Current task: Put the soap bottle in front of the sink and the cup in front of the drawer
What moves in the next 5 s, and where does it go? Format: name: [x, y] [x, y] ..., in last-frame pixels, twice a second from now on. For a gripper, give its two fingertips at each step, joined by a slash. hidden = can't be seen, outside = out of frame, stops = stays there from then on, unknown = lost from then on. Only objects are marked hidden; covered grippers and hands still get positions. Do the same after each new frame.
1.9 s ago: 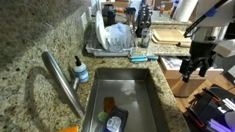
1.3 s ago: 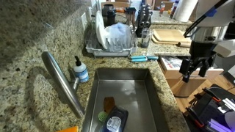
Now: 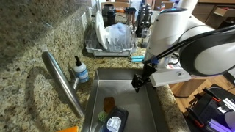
gripper: [152, 87]/[137, 90] [127, 73]/[108, 74] [125, 69]/[108, 70] [110, 71]/[94, 70] [105, 68]/[89, 65] [102, 66]/[85, 62] [93, 61]/[76, 55] [97, 60]/[80, 56] [96, 60]/[78, 56] [98, 55]/[80, 51] [97, 58]/[80, 55]

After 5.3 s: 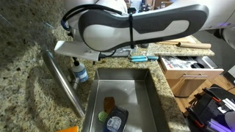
soap pump bottle with blue label: [80, 71] [79, 71] [79, 71] [81, 71] [81, 70] [82, 69] [79, 66] stops
gripper: [93, 62]/[76, 59] [92, 62]/[75, 59] [89, 61]/[71, 57] [90, 65]/[74, 61] [90, 65]/[75, 60] [86, 62]/[80, 59] [86, 58]/[86, 58] [90, 58]/[86, 56] [92, 61]/[82, 55] [90, 61]/[80, 52] [88, 59]/[80, 49]

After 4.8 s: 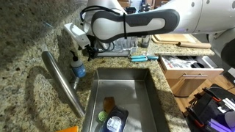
gripper: [89, 60]/[80, 50] [87, 60]/[79, 50] [85, 62]/[78, 52] [81, 63]/[74, 52] [80, 63]/[74, 53] [80, 64]/[73, 54] [80, 64]/[76, 53] [80, 65]/[76, 54] [78, 68]/[72, 57] [78, 67]/[73, 56] [81, 66]/[75, 56]

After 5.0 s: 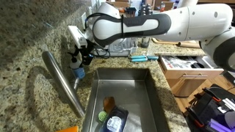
soap pump bottle with blue label: [77, 68] [77, 69] [77, 70] [77, 71] [77, 73] [80, 69] [85, 60] [92, 59] [97, 58] [100, 62] [106, 65]
gripper: [81, 66]/[75, 56] [82, 71]/[75, 61] [81, 74]/[75, 63] [79, 76]/[72, 65] [77, 75]/[73, 67] [79, 72]/[75, 65] [84, 60]/[81, 53] [91, 58]/[90, 52] [97, 57]/[95, 51] [101, 63]/[99, 57] [108, 67]/[106, 61]

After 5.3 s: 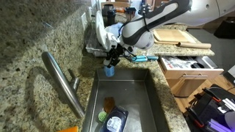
soap pump bottle with blue label: [109, 67] [112, 65] [128, 60] [133, 64] [135, 68] [137, 66] [141, 64] [146, 60] [151, 64] [152, 64] [152, 62]
gripper: [109, 67]/[107, 61] [110, 65]/[110, 57] [129, 60]/[130, 53] [133, 64]/[134, 57] [133, 70]/[135, 62] [134, 66]/[137, 58] [139, 63]/[143, 56] [144, 58]/[149, 53] [149, 63]/[155, 59] [149, 63]/[156, 58] [149, 60]/[156, 55]

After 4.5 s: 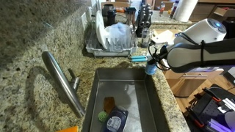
soap pump bottle with blue label: [152, 65] [152, 62] [154, 61] stops
gripper: [149, 63]/[156, 58] [149, 60]/[156, 56] [151, 60]/[157, 56] [154, 58]/[161, 54] [151, 58]/[160, 52] [149, 54]/[159, 47] [156, 42]/[166, 38] [174, 23]/[186, 23] [174, 24]/[186, 23] [187, 1]/[194, 5] outside/[189, 5]

